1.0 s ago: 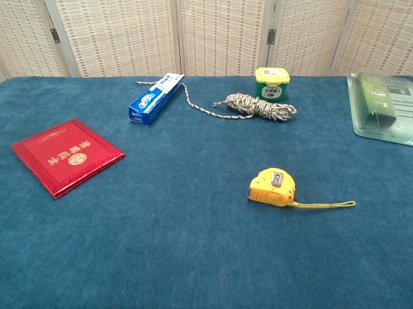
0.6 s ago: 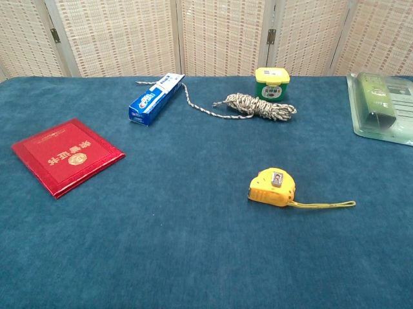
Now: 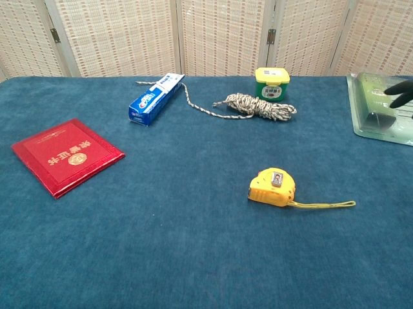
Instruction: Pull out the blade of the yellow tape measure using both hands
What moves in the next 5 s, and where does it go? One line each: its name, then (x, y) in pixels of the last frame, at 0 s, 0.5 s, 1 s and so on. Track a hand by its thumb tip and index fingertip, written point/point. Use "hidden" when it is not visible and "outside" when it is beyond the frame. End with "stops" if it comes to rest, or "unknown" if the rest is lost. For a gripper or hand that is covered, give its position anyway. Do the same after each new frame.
yellow tape measure: (272, 187) (272, 187) (272, 187) (273, 182) (273, 182) (269, 177) (247, 156) (210, 126) (182, 119) (165, 118) (160, 117)
left robot hand: outside outside outside outside outside outside outside (65, 104)/(79, 49) (110, 111)/(117, 60) (130, 114)/(133, 66) (132, 115)/(132, 69)
right robot hand: (412, 167)/(385, 92) (334, 201)/(291, 126) (283, 204)/(245, 139) (284, 195)/(249, 135) (281, 201)/(250, 158) (275, 195)/(251, 159) (252, 174)/(235, 142) (212, 143)/(200, 112) (184, 135)/(175, 105) (165, 134)/(160, 103) (160, 132)/(156, 102)

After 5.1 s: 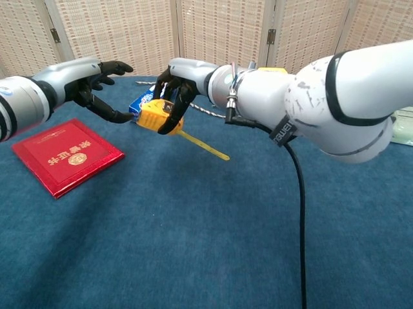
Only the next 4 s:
yellow tape measure: (159, 117) (160, 115) (158, 114) (162, 116) (169, 112) (177, 109) (195, 104) (234, 96) (281, 89)
left robot hand: (132, 116)/(132, 70) (136, 115)/(135, 70) (143, 117)/(141, 71) (138, 113)/(135, 70) (129, 105)/(130, 82) (117, 99)/(120, 93) (92, 95)/(94, 88) (60, 91)/(61, 84) (34, 92)/(35, 82)
right robot hand: (160, 132)/(156, 102) (160, 129)/(156, 100) (157, 129)/(153, 98) (163, 131)/(158, 101) (170, 128)/(165, 98) (179, 124)/(172, 95) (197, 119)/(189, 90) (237, 112)/(226, 82) (285, 105)/(271, 75)

